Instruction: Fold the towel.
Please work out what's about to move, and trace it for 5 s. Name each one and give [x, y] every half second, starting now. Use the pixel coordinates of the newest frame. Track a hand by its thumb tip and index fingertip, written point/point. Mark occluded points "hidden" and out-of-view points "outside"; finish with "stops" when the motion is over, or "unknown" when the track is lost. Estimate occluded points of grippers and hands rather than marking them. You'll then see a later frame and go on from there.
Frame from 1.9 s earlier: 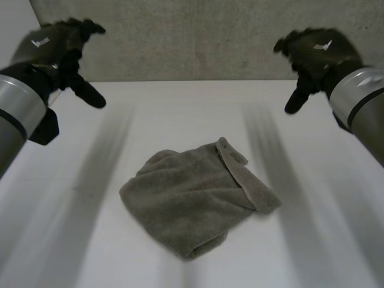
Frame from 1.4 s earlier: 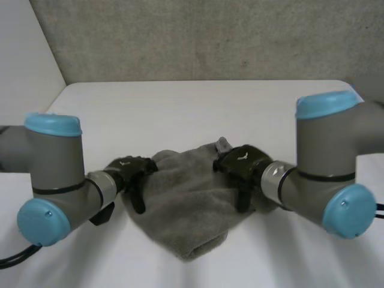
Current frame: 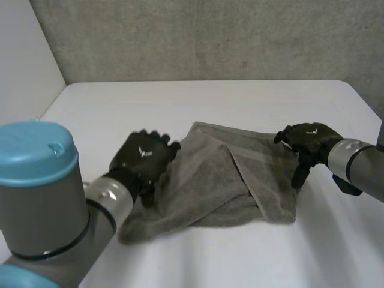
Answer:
grey towel: [213, 184] [213, 184] [213, 184] [213, 184] [205, 181] [199, 179] [197, 179] [201, 182] [199, 136] [191, 110] [188, 160]
left robot hand: [148, 205]/[178, 146] [213, 185]/[247, 150] [227, 186]/[256, 158] [241, 187]/[266, 166] [224, 158]/[244, 140] [194, 152]/[215, 127] [170, 172]/[191, 141] [185, 180]/[208, 150] [172, 106]/[188, 82] [147, 94]/[156, 70] [158, 213]/[182, 170]
right robot hand: [296, 186]/[276, 141] [308, 209]/[289, 163] [310, 212]/[290, 166] [312, 216]/[292, 169] [305, 211]/[285, 163] [283, 193]/[268, 160] [275, 156]/[265, 140] [287, 161]/[273, 143] [297, 105]/[285, 84] [291, 86]/[279, 66] [278, 183]/[261, 164]

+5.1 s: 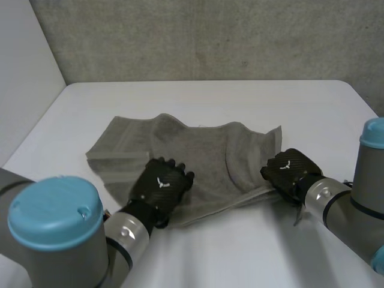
grey towel: [189, 167] [192, 171] [193, 172] [193, 172] [193, 172] [193, 172] [197, 164] [200, 134] [198, 97] [192, 64] [198, 149]
left robot hand: [163, 225]/[191, 176] [122, 175]/[146, 145] [130, 173]/[154, 152] [132, 171]/[155, 154] [135, 170]/[156, 156] [138, 171]/[158, 157] [119, 136]/[136, 120] [53, 97]/[62, 78] [63, 39]/[71, 23] outside [79, 139]/[86, 122]
right robot hand: [282, 193]/[264, 174] [288, 196]/[274, 178] [287, 200]/[272, 184] [287, 201]/[272, 184] [287, 201]/[273, 184] [287, 201]/[273, 184] [296, 183]/[283, 163] [340, 127]/[317, 106] [322, 43]/[309, 24] [311, 58]/[295, 47] [284, 191]/[269, 163]

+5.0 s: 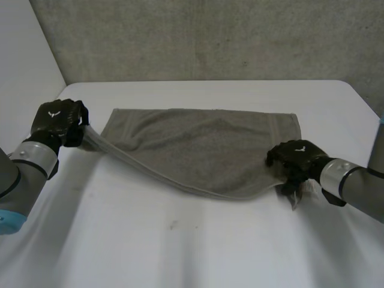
grey towel: [198, 149] [201, 149] [213, 183] [213, 180] [213, 177] [213, 175] [217, 174] [254, 183] [227, 186] [218, 187] [210, 191]
left robot hand: [79, 139]/[86, 122] [80, 151]/[87, 134] [62, 178]/[73, 161] [78, 175]/[90, 144] [95, 171]/[107, 127] [109, 170]/[122, 114] [110, 172]/[123, 116] [105, 166]/[117, 109] [117, 165]/[132, 105] [155, 189]/[171, 135] [144, 192]/[159, 134]
right robot hand: [284, 191]/[269, 163] [308, 183]/[301, 170] [361, 188]/[337, 170] [350, 193]/[327, 167] [338, 198]/[317, 165] [333, 203]/[315, 168] [347, 192]/[338, 177] [346, 146]/[337, 126] [206, 199]/[188, 174] [264, 214]/[247, 189] [240, 211]/[222, 189]

